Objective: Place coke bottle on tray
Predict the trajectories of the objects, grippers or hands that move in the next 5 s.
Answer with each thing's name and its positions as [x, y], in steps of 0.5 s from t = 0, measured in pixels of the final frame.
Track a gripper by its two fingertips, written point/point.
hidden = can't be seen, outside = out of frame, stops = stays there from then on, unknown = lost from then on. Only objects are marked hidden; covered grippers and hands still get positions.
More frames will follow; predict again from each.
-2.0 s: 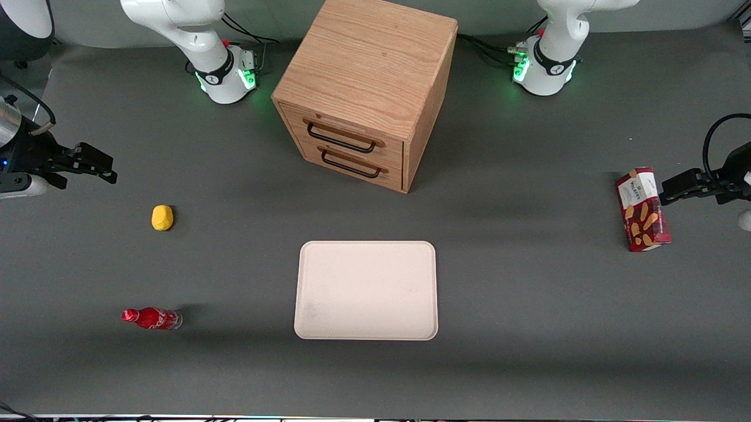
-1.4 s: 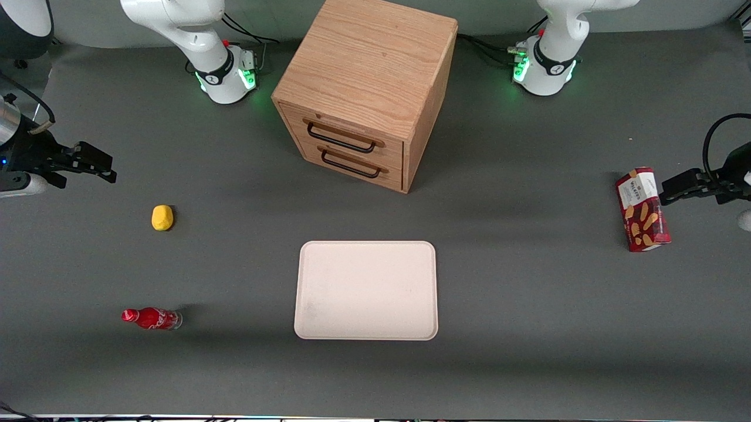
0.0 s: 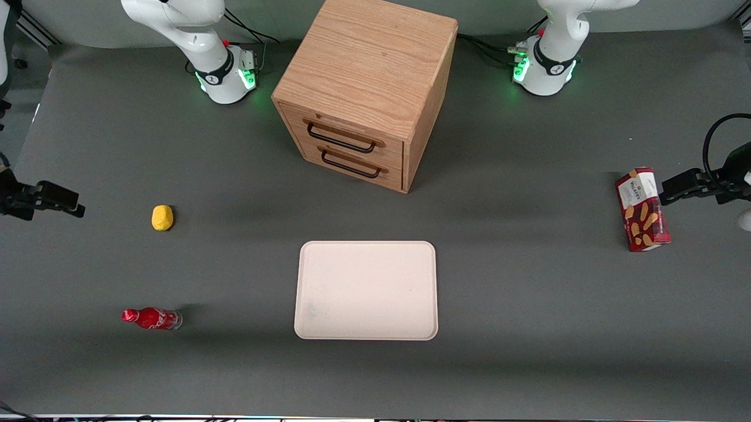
gripper: [35, 216]/[82, 214] [29, 256]/[73, 253] [43, 286]/[86, 280] [32, 286]/[77, 280] [55, 301]/[98, 295] [84, 311]/[124, 306] [107, 315]/[144, 310] [115, 318]/[151, 313] [117, 320]/[151, 314] [131, 320]/[143, 317] [129, 317]/[140, 314]

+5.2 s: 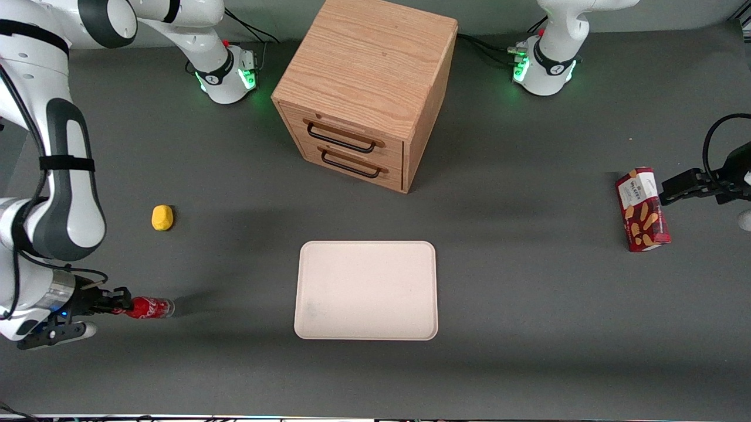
red coke bottle: [146, 308] [115, 288] [72, 246] [89, 227] [135, 215] [218, 210] [275, 211] [293, 247] [299, 264] [306, 281] [308, 287]
gripper: [119, 310]/[131, 307] [83, 291]/[97, 287] [34, 245]/[50, 241] [9, 210]/[27, 206] [105, 210]/[121, 206] [198, 199]/[214, 198] [252, 201]/[267, 200] [273, 243]/[287, 243] [286, 272]/[299, 273] [291, 280]/[303, 281] [291, 285]/[302, 285]

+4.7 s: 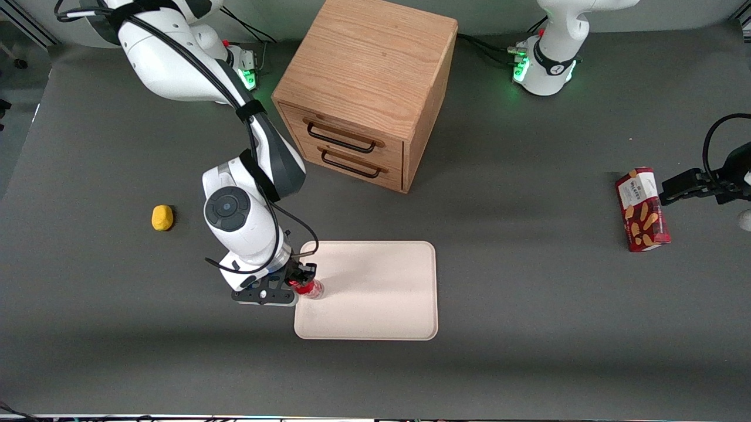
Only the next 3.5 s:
gripper: [292, 282]/[304, 283] [290, 285]/[303, 285] [278, 279]/[313, 282] [249, 243]/[290, 248] [214, 184]/[259, 190] [150, 170]/[197, 174] [93, 178]/[141, 179] [66, 182]/[113, 184]

